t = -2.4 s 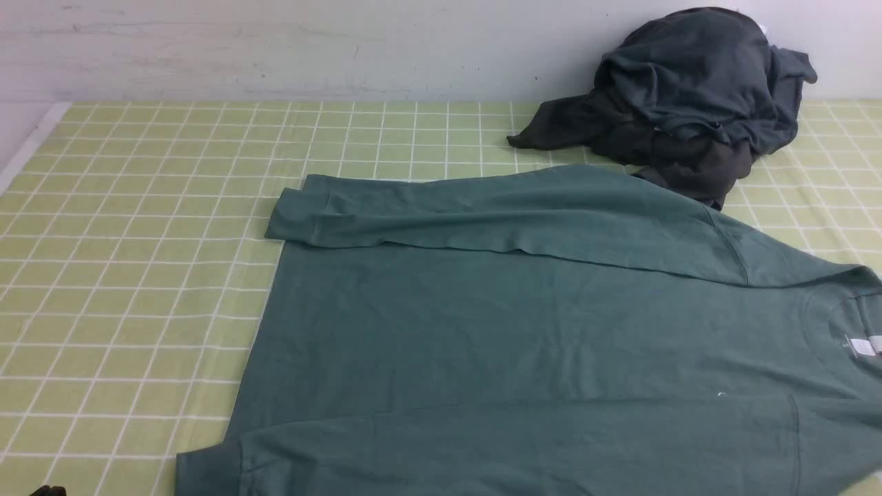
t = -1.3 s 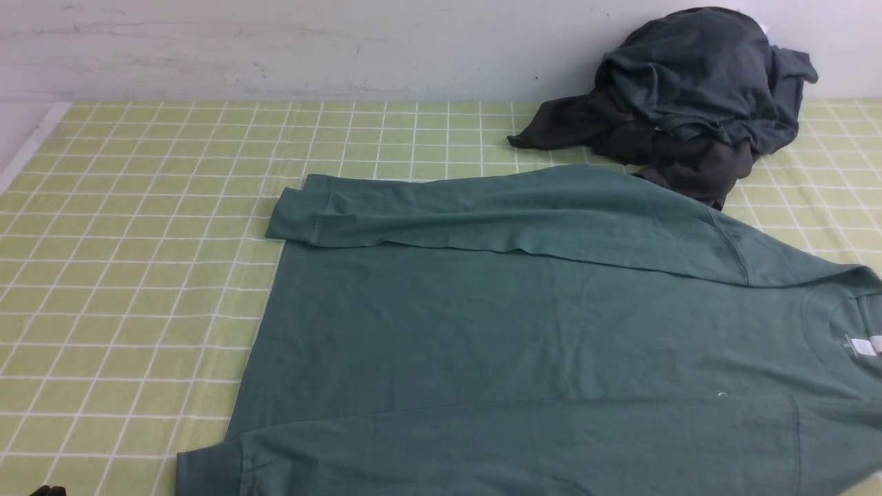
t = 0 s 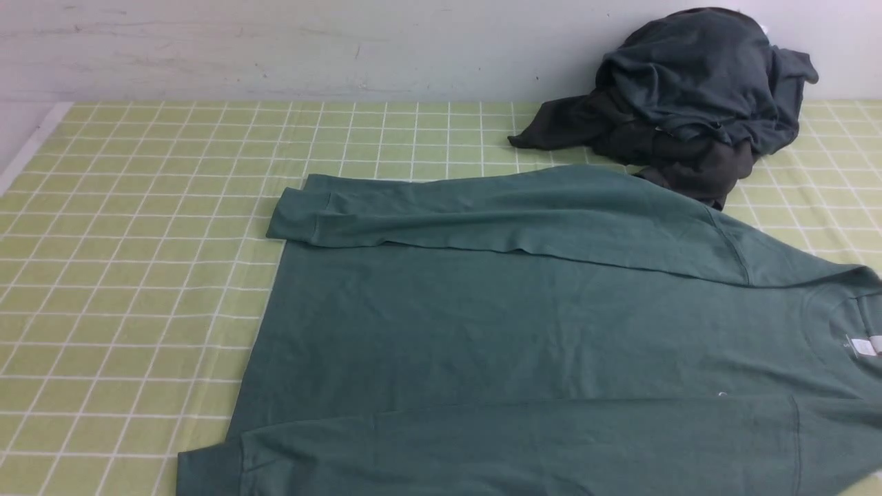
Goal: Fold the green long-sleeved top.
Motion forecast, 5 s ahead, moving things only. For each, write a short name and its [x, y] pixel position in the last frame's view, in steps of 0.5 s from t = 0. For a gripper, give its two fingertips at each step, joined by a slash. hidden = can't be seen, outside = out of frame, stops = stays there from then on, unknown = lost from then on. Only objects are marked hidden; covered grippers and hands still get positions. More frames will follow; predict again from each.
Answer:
robot's left gripper: outside [141, 413]/[145, 413] [166, 463]/[211, 463] [206, 420]/[211, 420] [249, 227]/[254, 228] [270, 198]/[302, 204] [291, 209]/[298, 209] [278, 142]/[279, 143] [257, 359]/[264, 361] [246, 341]/[285, 356] [238, 462]/[276, 487]
robot's right gripper: outside [863, 424]/[863, 424] [754, 425]/[754, 425] [744, 415]/[744, 415] [743, 413]/[743, 413] [742, 414]/[742, 414] [739, 407]/[739, 407] [739, 407]/[739, 407] [738, 409]/[738, 409] [735, 416]/[735, 416] [735, 419]/[735, 419]

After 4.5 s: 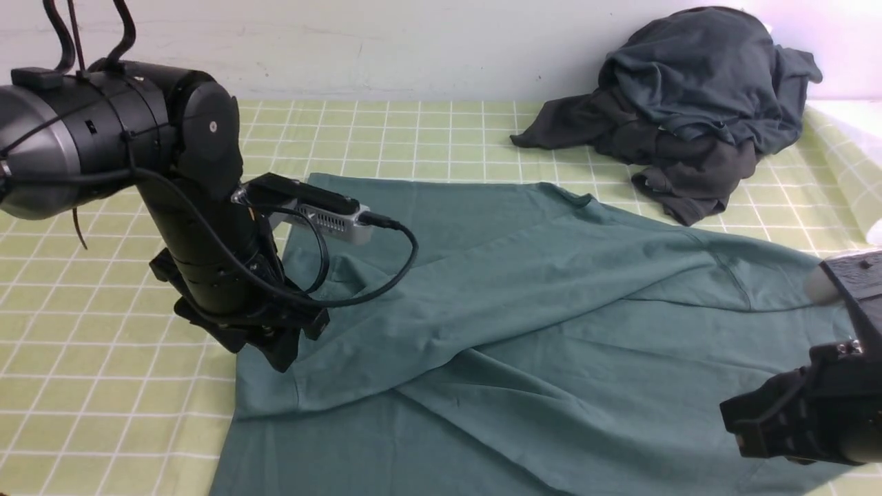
green long-sleeved top: [542, 353] [542, 353] [542, 353] [542, 353] [542, 353] [542, 353] [542, 353] [542, 353] [539, 342] [528, 304] [519, 271]
robot's left gripper: [247, 343]/[287, 359] [234, 474]/outside outside outside outside outside [231, 495]/[231, 495] [247, 482]/[247, 482] [254, 487]/[254, 487] [229, 341]/[230, 341] [264, 145]/[265, 145]
robot's right gripper: [735, 416]/[735, 416] [735, 420]/[735, 420] [728, 419]/[728, 419] [727, 432]/[727, 432] [721, 439]/[721, 439] [717, 442]/[717, 442] [731, 440]/[731, 439] outside/[827, 460] outside/[802, 479] [801, 332]/[801, 331] [736, 228]/[737, 227]

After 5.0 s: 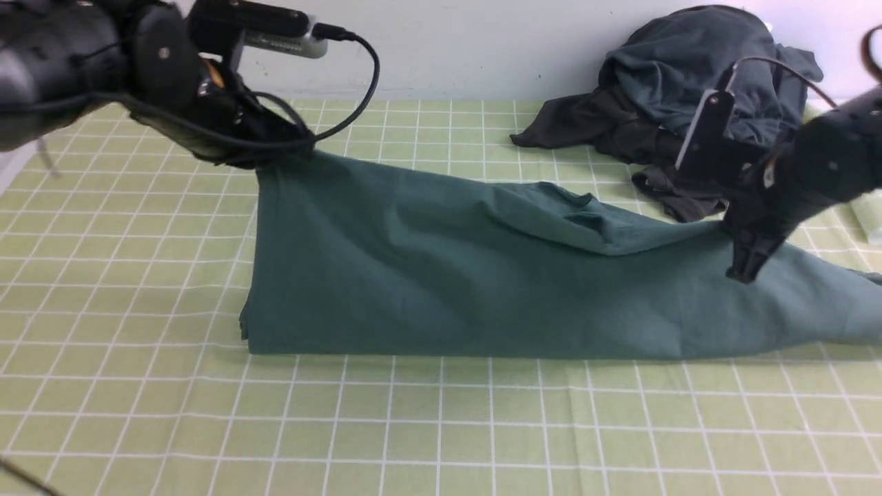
green long-sleeved top: [518, 271] [531, 266] [543, 261] [549, 259] [549, 259] [549, 259] [549, 259] [549, 256] [539, 247] [485, 244] [451, 255]
robot's left gripper: [262, 146]/[263, 146] [297, 142]/[300, 142] [262, 112]/[299, 120] [331, 158]/[349, 161] [339, 173]/[357, 176] [342, 205]/[352, 208] [338, 269]/[338, 269] [353, 257]/[353, 257] [317, 274]/[317, 274] [149, 366]/[149, 366] [100, 461]/[100, 461]
robot's right gripper: [739, 230]/[739, 229] [707, 204]/[708, 203] [721, 173]/[742, 156] [579, 201]/[579, 201] [596, 153]/[597, 153] [781, 199]/[789, 198] [879, 287]/outside [854, 301]/outside outside [576, 121]/[581, 120] [408, 206]/[413, 204]

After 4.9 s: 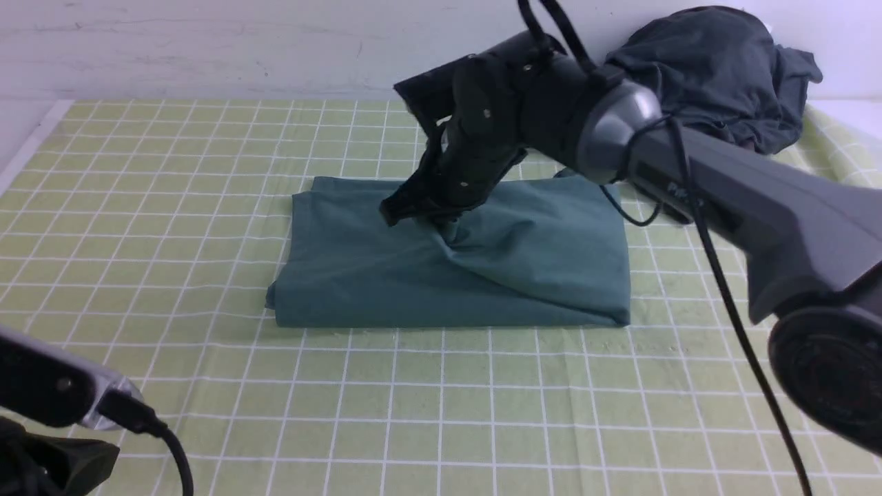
green long-sleeved top: [455, 255] [436, 256] [420, 258] stops
robot's left gripper: [99, 457]/[99, 457] [106, 441]/[106, 441] [105, 440]/[105, 440] [103, 424]/[103, 424] [103, 424]/[103, 424] [52, 409]/[53, 409] outside outside stops
robot's right gripper: [433, 211]/[437, 209] [313, 224]/[318, 222] [296, 175]/[326, 161] [291, 267]/[291, 267] [257, 135]/[260, 134] [360, 110]/[363, 108] [690, 28]/[695, 25] outside outside outside outside

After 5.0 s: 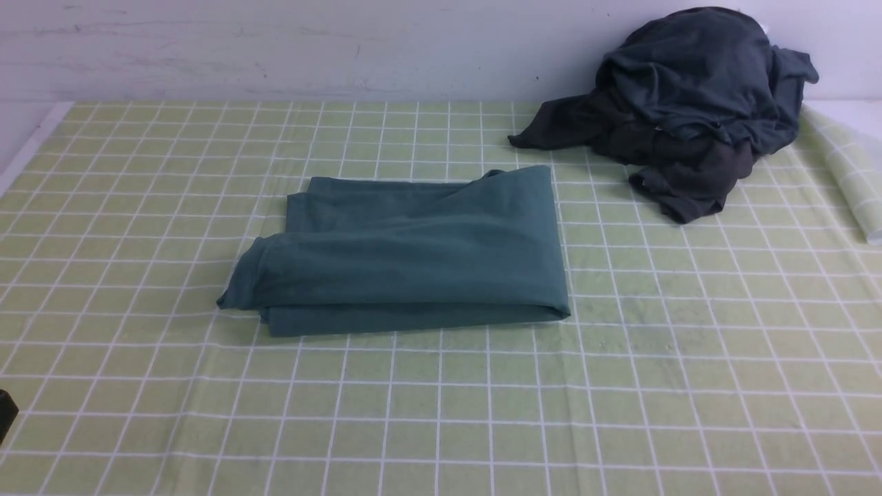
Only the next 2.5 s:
robot's left gripper: outside outside [22, 422]/[22, 422] outside stops

